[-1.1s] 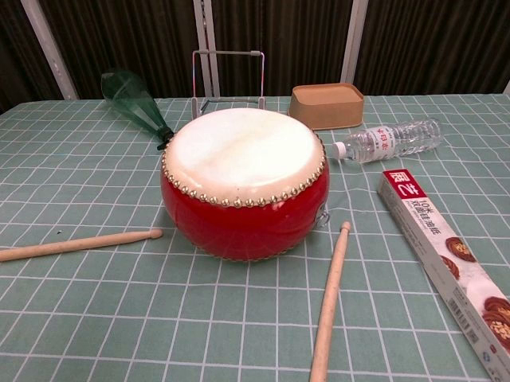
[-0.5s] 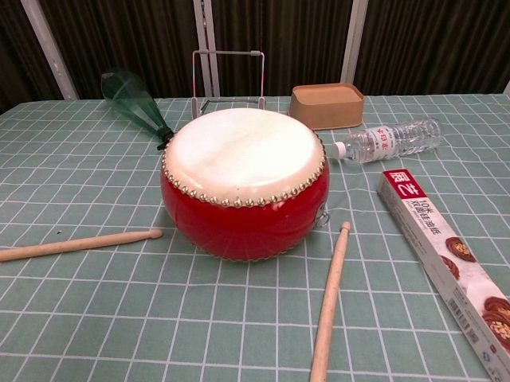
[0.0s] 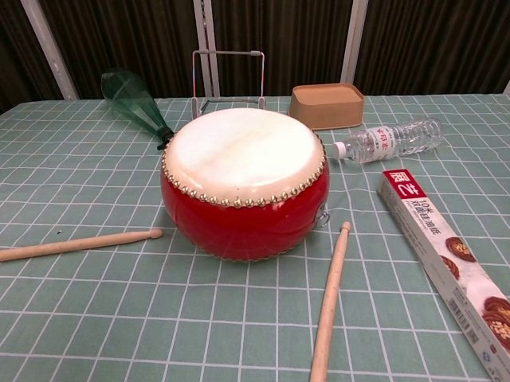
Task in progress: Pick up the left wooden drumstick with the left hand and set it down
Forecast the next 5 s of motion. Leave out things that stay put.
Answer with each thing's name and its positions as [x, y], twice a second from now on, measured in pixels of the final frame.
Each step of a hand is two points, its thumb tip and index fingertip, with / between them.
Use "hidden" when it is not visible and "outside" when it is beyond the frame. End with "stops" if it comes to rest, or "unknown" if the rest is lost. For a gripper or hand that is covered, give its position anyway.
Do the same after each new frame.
wooden drumstick: [78, 244] [78, 244] [78, 244] [81, 244] [81, 244] [78, 195] [56, 0] hidden [142, 157] [131, 175] hidden
left robot hand: outside [0, 235]/[8, 216] [31, 249]/[35, 233] [36, 260]/[39, 246] [38, 260]/[37, 249] [20, 208]/[18, 195] outside outside [97, 160]/[101, 146] [84, 162]/[87, 149] outside

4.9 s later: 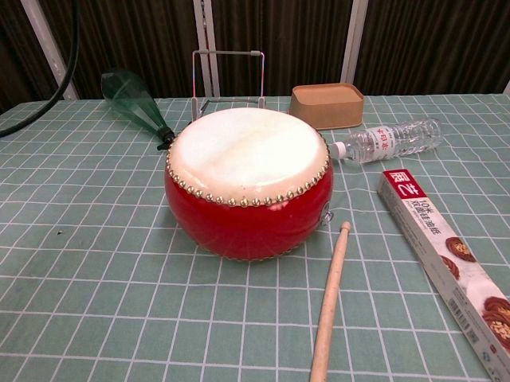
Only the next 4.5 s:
wooden drumstick: hidden hidden [92, 204] [120, 25] [72, 0] [87, 50] [18, 165] hidden [32, 277] [35, 277]
left robot hand: outside outside [40, 208]/[41, 194] [94, 90]/[86, 70] outside [118, 88]/[112, 78] [36, 160]/[31, 152] [0, 205]/[5, 188] [0, 194]/[9, 164] [0, 171]/[6, 140]

